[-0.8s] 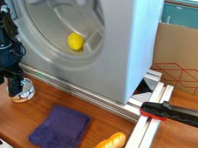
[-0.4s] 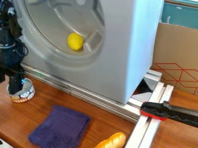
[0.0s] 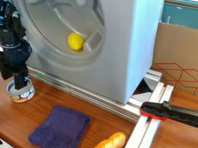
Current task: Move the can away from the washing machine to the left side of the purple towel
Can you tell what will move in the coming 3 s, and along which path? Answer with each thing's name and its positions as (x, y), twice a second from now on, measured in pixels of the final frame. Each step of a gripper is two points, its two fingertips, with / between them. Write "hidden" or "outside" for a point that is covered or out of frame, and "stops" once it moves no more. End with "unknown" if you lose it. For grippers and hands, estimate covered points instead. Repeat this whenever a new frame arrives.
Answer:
small tin can: (21, 90) (21, 90) (21, 90) (21, 99) (20, 105) (19, 108) (19, 108)
black robot gripper: (20, 88)/(7, 78) (21, 86)/(9, 76) (24, 88)/(11, 79) (21, 100)/(6, 93) (11, 109)/(2, 101) (8, 107)/(1, 97) (19, 86)/(4, 74)

